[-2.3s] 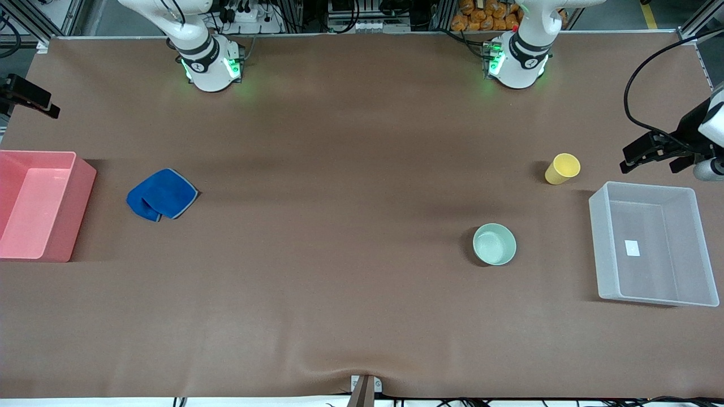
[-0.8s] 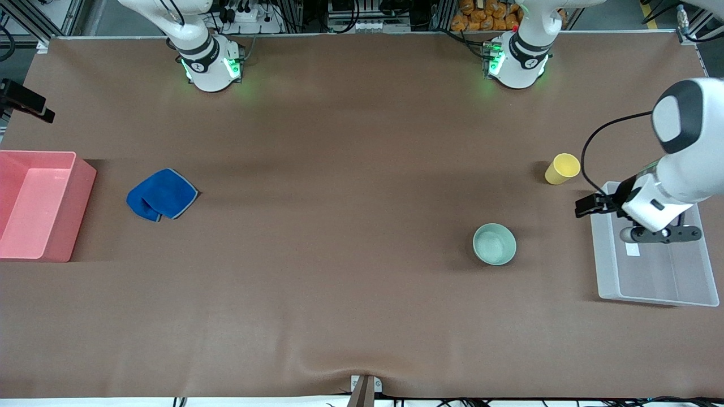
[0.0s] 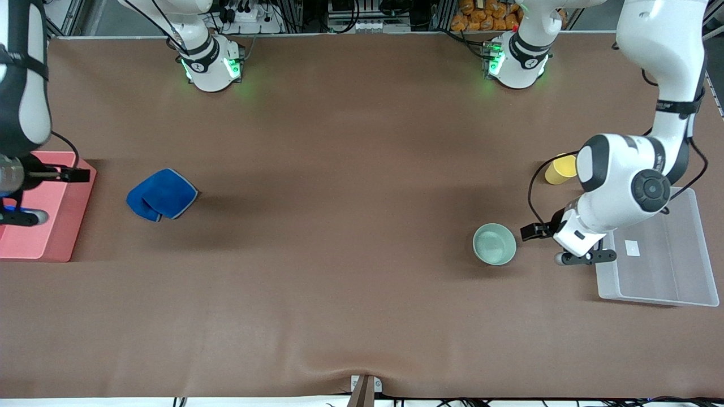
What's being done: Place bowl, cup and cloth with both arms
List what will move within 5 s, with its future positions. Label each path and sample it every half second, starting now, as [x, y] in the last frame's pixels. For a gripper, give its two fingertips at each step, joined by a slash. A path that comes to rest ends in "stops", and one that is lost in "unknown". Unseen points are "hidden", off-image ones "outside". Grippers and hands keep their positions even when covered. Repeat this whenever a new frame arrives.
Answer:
pale green bowl: [494, 244] [494, 244] [495, 244] [519, 251] [569, 249] [645, 219] [646, 215] [641, 218] [634, 224] stops
blue cloth: [162, 194] [162, 194] [162, 194] [162, 194] [162, 194] [159, 195] [150, 196] [130, 190] [85, 176] [42, 172] [28, 183]
robot's left gripper: [525, 238]/[556, 235] [504, 246]/[532, 242] [502, 248]/[515, 246] [519, 255]/[519, 254] [585, 247]/[586, 247] [665, 221]/[666, 221] [673, 215]/[674, 215] [656, 224]/[657, 224] [649, 227]/[651, 228] [648, 236]/[673, 241] [654, 231]/[687, 235]
robot's right gripper: [51, 166]/[93, 171] [89, 200]/[124, 204] [119, 204]/[147, 210] [136, 203]/[162, 208] [145, 204]/[170, 209] [158, 206]/[164, 207] [146, 210]/[148, 210] [120, 203]/[122, 203] [70, 186]/[73, 187] [26, 180]/[29, 180] [10, 194]/[12, 194]

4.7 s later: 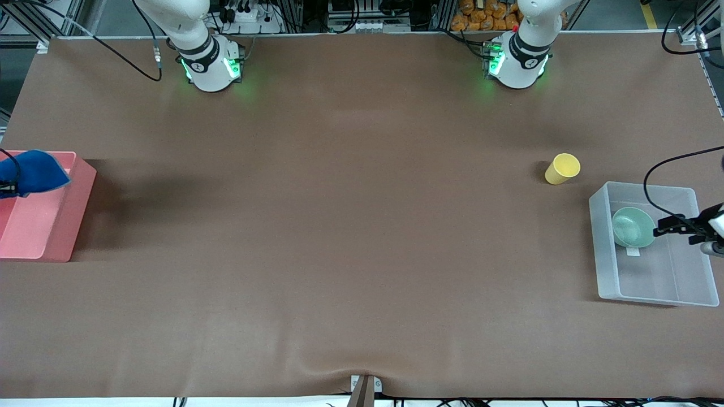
yellow cup: [562, 168] [562, 168] [562, 168] [562, 168] [562, 168] [562, 168] [562, 169] [561, 170] [577, 176] [616, 191] [655, 211]
blue cloth: [31, 173] [26, 188] [30, 188] [35, 186] [41, 187] [43, 189] [43, 189] [43, 190] [43, 192] [41, 195] [40, 198]
robot's left gripper: [656, 234]/[688, 241] [645, 226]/[678, 229] [587, 202]/[619, 203] [566, 185]/[596, 184] [562, 177]/[591, 176] [563, 173]/[591, 171] [564, 171]/[588, 169] [570, 171]/[577, 171] [586, 178]/[587, 178] [627, 187]/[628, 187] [674, 210]/[675, 210]
robot's right gripper: [18, 184]/[21, 184] [11, 198]/[13, 198] [21, 198]/[24, 198] [30, 194]/[33, 194] [42, 196]/[44, 196] [45, 199]/[47, 198] [47, 202]/[49, 201] [49, 201]/[52, 201] [49, 202]/[51, 202] [32, 208]/[49, 205] outside/[30, 192]

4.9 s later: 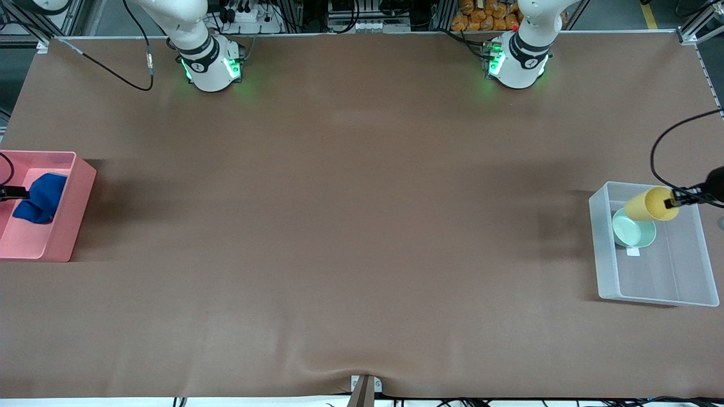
yellow cup: [653, 205] [662, 233] [665, 255] [656, 269] [640, 274] stops
robot's left gripper: [666, 204]/[667, 204] [678, 233]/[679, 233] [681, 256]/[681, 256] [669, 270]/[670, 270] [653, 276]/[653, 276] [646, 277]/[651, 277] [650, 278]/[679, 278] [667, 273]/[702, 272] [655, 247]/[692, 247] [615, 242]/[654, 237] [617, 225]/[658, 220]
robot's right gripper: outside/[33, 194] outside/[34, 182] [46, 186]/[76, 183] [81, 191]/[111, 191] [122, 191]/[154, 192] [117, 177]/[150, 178] [91, 167]/[126, 168] [57, 146]/[97, 145] [38, 135]/[79, 137] stops

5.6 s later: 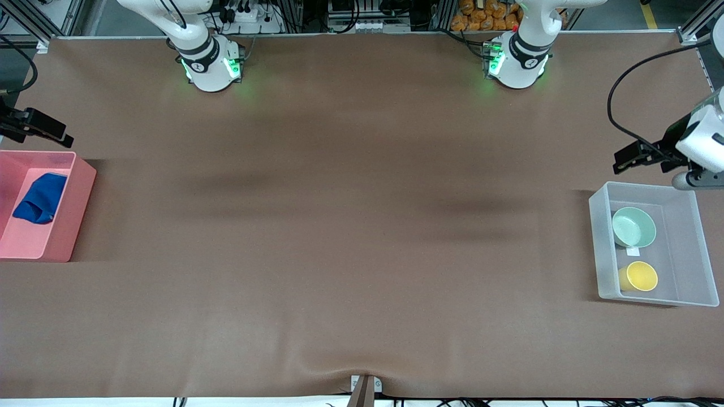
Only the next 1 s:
robot's left gripper: [618, 170]/[661, 169] [631, 171]/[677, 170] [630, 167]/[677, 170]

